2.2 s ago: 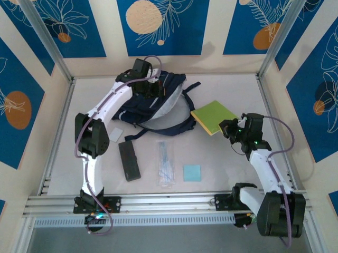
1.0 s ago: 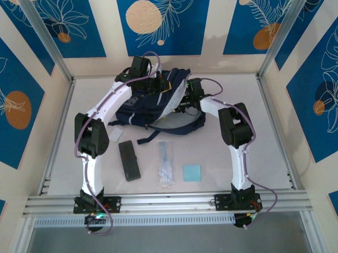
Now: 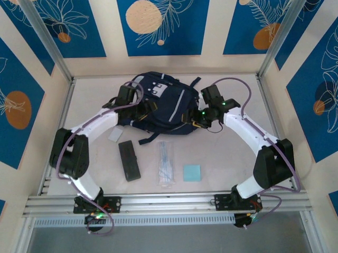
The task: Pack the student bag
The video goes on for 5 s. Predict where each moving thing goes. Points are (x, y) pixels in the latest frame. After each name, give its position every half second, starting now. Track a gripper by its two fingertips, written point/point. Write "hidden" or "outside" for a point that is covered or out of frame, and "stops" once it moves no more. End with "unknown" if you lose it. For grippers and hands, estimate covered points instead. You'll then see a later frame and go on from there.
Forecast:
navy backpack: (160, 103) (160, 103) (162, 102) (168, 101) (173, 102) (175, 102) (178, 103) (187, 105) (190, 105) (189, 106) (185, 103)
robot's left gripper: (147, 114)/(155, 109) (133, 127)/(141, 119) (140, 123)/(141, 122) (153, 119)/(153, 119) (157, 119)/(158, 119) (158, 118)/(158, 118) (156, 118)/(156, 117) (157, 105)/(167, 95) (163, 119)/(170, 110) (168, 113)/(168, 113) (159, 107)/(163, 103)
robot's right gripper: (185, 120)/(194, 123) (179, 122)/(189, 124) (176, 123)/(185, 124) (158, 134)/(167, 133) (160, 130)/(169, 130) (166, 130)/(167, 130) (186, 143)/(186, 143) (176, 139)/(177, 139) (163, 130)/(164, 130) (180, 143)/(181, 143) (200, 139)/(200, 139)

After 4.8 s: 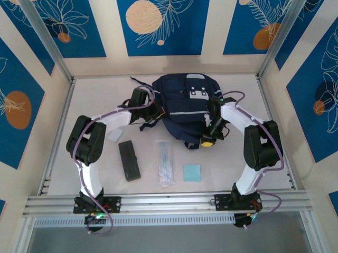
navy backpack: (187, 106) (181, 100) (179, 99) (177, 99) (175, 96) (173, 94) (171, 93) (168, 98) (166, 101) (166, 101) (168, 100)
robot's left gripper: (163, 112)/(163, 112) (149, 111)/(159, 101) (153, 124)/(161, 114) (157, 119)/(158, 118) (156, 117)/(156, 116) (153, 114)/(154, 113) (147, 109)/(148, 108) (139, 113)/(140, 112) (134, 120)/(135, 120) (134, 120)/(135, 120) (137, 114)/(138, 114)
robot's right gripper: (204, 145)/(204, 146) (177, 128)/(178, 128) (161, 122)/(162, 122) (176, 136)/(177, 136) (206, 121)/(206, 121) (208, 115)/(209, 115) (202, 115)/(203, 115) (200, 111)/(206, 113) (184, 103)/(191, 104) (179, 113)/(186, 113) (166, 120)/(170, 120)

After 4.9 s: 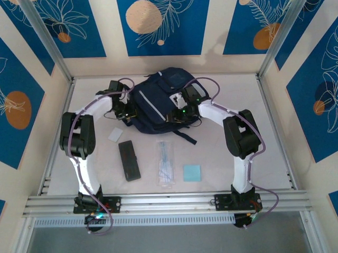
robot's left gripper: (134, 116)/(135, 115) (135, 110)/(142, 108) (123, 109)/(136, 106) (164, 116)/(173, 111) (169, 120)/(178, 116) (166, 126)/(175, 124) (164, 126)/(173, 124) (170, 123)/(176, 121) (170, 121)/(175, 120) (171, 121)/(171, 121) (169, 120)/(169, 120)
robot's right gripper: (169, 120)/(174, 120) (173, 118)/(178, 119) (208, 111)/(215, 116) (205, 111)/(210, 116) (203, 115)/(203, 115) (200, 117)/(200, 117) stops

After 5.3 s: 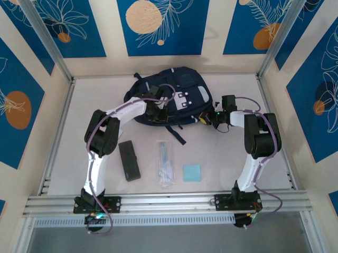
navy backpack: (169, 97) (170, 97) (171, 97) (171, 97) (172, 98) (175, 98) (181, 99) stops
robot's left gripper: (164, 120)/(165, 120) (159, 120)/(159, 120) (162, 119)/(162, 119) (165, 118)/(165, 118) (170, 119)/(170, 119) (174, 122)/(174, 122) (154, 114)/(154, 114) (156, 113)/(157, 113) (176, 115)/(177, 115) (174, 122)/(179, 123) (172, 122)/(180, 125)
robot's right gripper: (200, 118)/(201, 118) (202, 118)/(202, 118) (205, 115)/(205, 116) (206, 111)/(210, 115) (183, 113)/(187, 119) (180, 118)/(180, 118) (190, 116)/(190, 116) (194, 116)/(194, 116) (191, 112)/(191, 112) stops

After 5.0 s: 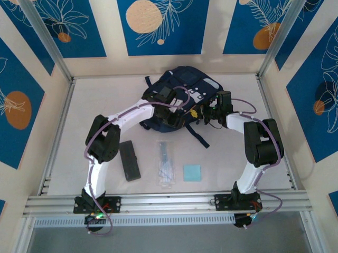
robot's left gripper: (172, 122)/(180, 125) (172, 118)/(180, 121) (171, 114)/(178, 116) (174, 119)/(178, 120) (172, 123)/(177, 123) (176, 122)/(183, 121) (183, 119)/(186, 118) (183, 117)/(189, 116) (184, 113)/(188, 112) (173, 101)/(180, 101) (170, 116)/(177, 115)
robot's right gripper: (191, 110)/(191, 110) (191, 109)/(191, 109) (192, 108)/(192, 108) (192, 109)/(192, 109) (192, 108)/(192, 109) (193, 105)/(193, 106) (195, 103)/(195, 103) (195, 103)/(195, 103) (195, 103)/(195, 103) (191, 108)/(191, 108) (190, 107)/(191, 108)

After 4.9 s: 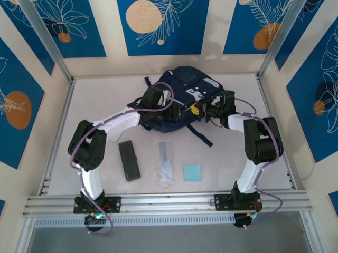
navy backpack: (180, 99) (180, 99) (180, 98) (180, 98) (180, 98) (180, 98) (180, 98) (179, 98) (179, 98) (180, 99) (188, 103)
robot's left gripper: (171, 113)/(178, 113) (172, 117)/(179, 117) (171, 121)/(179, 120) (174, 120)/(182, 119) (179, 117)/(185, 116) (181, 116)/(184, 115) (181, 115)/(181, 115) (174, 115)/(174, 115) (164, 118)/(164, 118) (158, 116)/(158, 116) (178, 114)/(178, 114)
robot's right gripper: (191, 107)/(191, 107) (190, 107)/(190, 108) (190, 107)/(190, 107) (190, 106)/(190, 107) (191, 104)/(191, 104) (191, 104)/(191, 104) (191, 104)/(191, 104) (190, 106)/(190, 106) (190, 109)/(190, 109) (192, 107)/(193, 112) (185, 108)/(190, 122)

